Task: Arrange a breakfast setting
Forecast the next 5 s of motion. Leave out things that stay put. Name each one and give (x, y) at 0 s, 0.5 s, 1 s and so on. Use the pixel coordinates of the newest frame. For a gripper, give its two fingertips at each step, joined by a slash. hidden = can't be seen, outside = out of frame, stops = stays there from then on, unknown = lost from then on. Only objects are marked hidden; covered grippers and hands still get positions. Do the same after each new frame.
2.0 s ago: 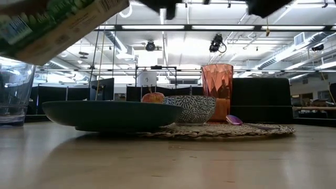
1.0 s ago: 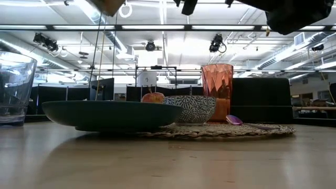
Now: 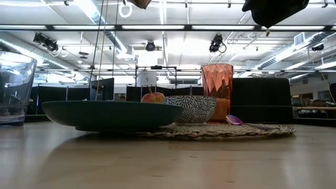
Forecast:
Panda Puffs cereal box: (140, 2) (153, 2) (212, 3) (249, 6) (258, 13) (262, 25) (258, 40) (254, 46) (252, 46) (251, 42) (249, 39)
robot's right gripper: outside outside outside outside outside (294, 10)/(282, 21) (285, 23)/(275, 30) (278, 23)/(268, 28) (275, 21)/(265, 27) (275, 17)/(266, 23) (275, 15)/(265, 22)

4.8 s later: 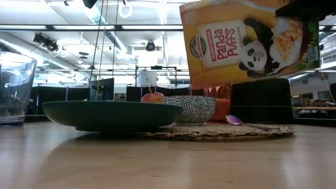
Panda Puffs cereal box: (251, 39) (247, 39) (243, 39) (247, 39) (252, 40) (249, 39) (242, 38) (249, 41) (244, 41) (245, 40) (253, 36)
robot's right gripper: (275, 14)/(266, 21) (273, 11)/(263, 17) (265, 12)/(256, 18) (268, 13)/(259, 18) (273, 15)/(264, 21) (275, 6)/(265, 13) (263, 11)/(256, 17) (269, 13)/(261, 19) (263, 10)/(255, 16) (263, 20)/(257, 25) (274, 18)/(267, 26)

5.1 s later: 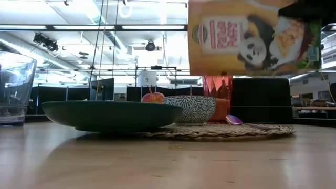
Panda Puffs cereal box: (255, 36) (255, 25) (256, 13) (257, 2) (236, 2) (215, 1) (172, 12) (113, 46) (90, 77) (82, 82) (79, 84)
robot's left gripper: outside outside outside outside outside outside outside (106, 46)/(109, 47) (87, 72)/(91, 73) (77, 79)/(86, 81) (56, 81)/(71, 83)
robot's right gripper: (277, 15)/(269, 24) outside outside outside outside outside outside outside/(244, 5) outside/(244, 11) outside/(238, 13) outside/(230, 3)

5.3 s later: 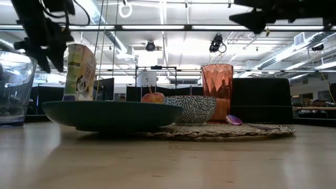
robot's left gripper: (48, 71)/(61, 72) (86, 43)/(84, 35) (93, 32)/(91, 29) (85, 31)/(85, 31) (85, 37)/(85, 37) (84, 40)/(84, 39) (82, 33)/(81, 33) (82, 37)/(81, 36) stops
robot's right gripper: (233, 0)/(229, 16) (237, 25)/(236, 29) (259, 16)/(259, 16) (264, 31)/(264, 31) (262, 49)/(261, 49) stops

